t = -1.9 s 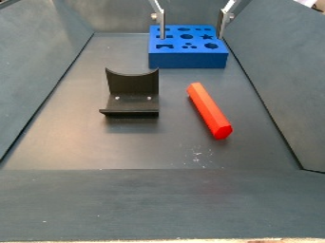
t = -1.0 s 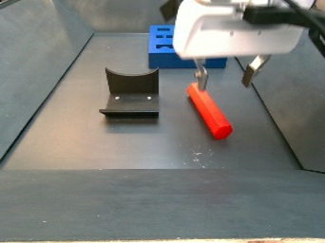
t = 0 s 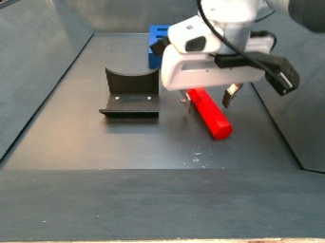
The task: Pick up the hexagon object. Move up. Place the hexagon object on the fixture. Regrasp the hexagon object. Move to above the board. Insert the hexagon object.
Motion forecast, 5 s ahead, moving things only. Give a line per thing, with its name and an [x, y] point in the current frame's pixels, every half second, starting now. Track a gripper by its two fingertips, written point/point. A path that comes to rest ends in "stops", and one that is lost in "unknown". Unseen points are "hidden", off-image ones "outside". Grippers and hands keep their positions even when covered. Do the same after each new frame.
red hexagonal peg: [209, 110] [211, 110] [213, 111] [215, 113] [214, 112] [221, 95] [224, 74] [234, 47] [220, 29] [188, 20] [166, 17]
gripper: [188, 110]/[221, 106] [190, 114]/[223, 110] [201, 113]/[216, 111] [204, 115]/[219, 113] [201, 113]/[217, 112] [206, 96]/[223, 94] [209, 77]/[226, 76] [215, 50]/[234, 49] [203, 32]/[223, 33] [179, 24]/[198, 27] [159, 21]/[177, 24]

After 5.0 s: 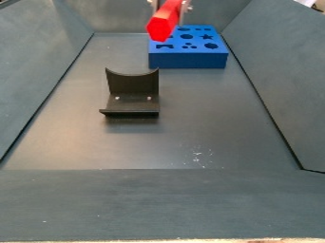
red hexagonal peg: [166, 17] [150, 21] [135, 24] [130, 26] [132, 41] [132, 64] [132, 77] stops
gripper: [159, 21]/[177, 24] [142, 23]/[161, 27] [125, 23]/[144, 26] [120, 22]/[140, 23] [122, 32]/[141, 32] [123, 64]/[140, 63] [122, 76]/[139, 76] [111, 74]/[148, 74] [106, 48]/[146, 48] [101, 17]/[143, 17] outside

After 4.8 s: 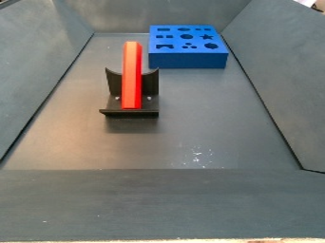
red hexagonal peg: [132, 75] [132, 75] [132, 75] [132, 75] [132, 75] [132, 75] [132, 75] [132, 75] [132, 75] [131, 74] [130, 60]
gripper: outside outside outside outside outside outside outside [108, 8]/[150, 5] [111, 41]/[150, 39] [121, 61]/[143, 59] [121, 45]/[138, 44]

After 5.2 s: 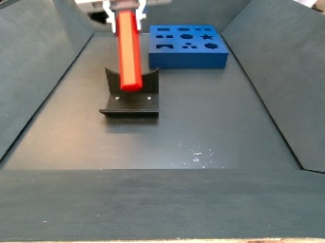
red hexagonal peg: [129, 51] [129, 28] [128, 6] [154, 0] hidden hidden hidden hidden hidden hidden [202, 0]
gripper: [120, 34]/[138, 32] [118, 4]/[138, 1] outside outside outside outside outside outside outside outside outside

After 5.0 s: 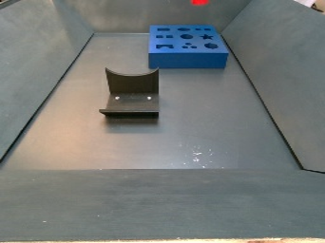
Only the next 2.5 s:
red hexagonal peg: [202, 0] [209, 0] [215, 5] [216, 11] [215, 18] [212, 26]
gripper: outside outside outside outside [208, 2]/[222, 2] [206, 9]/[219, 9]

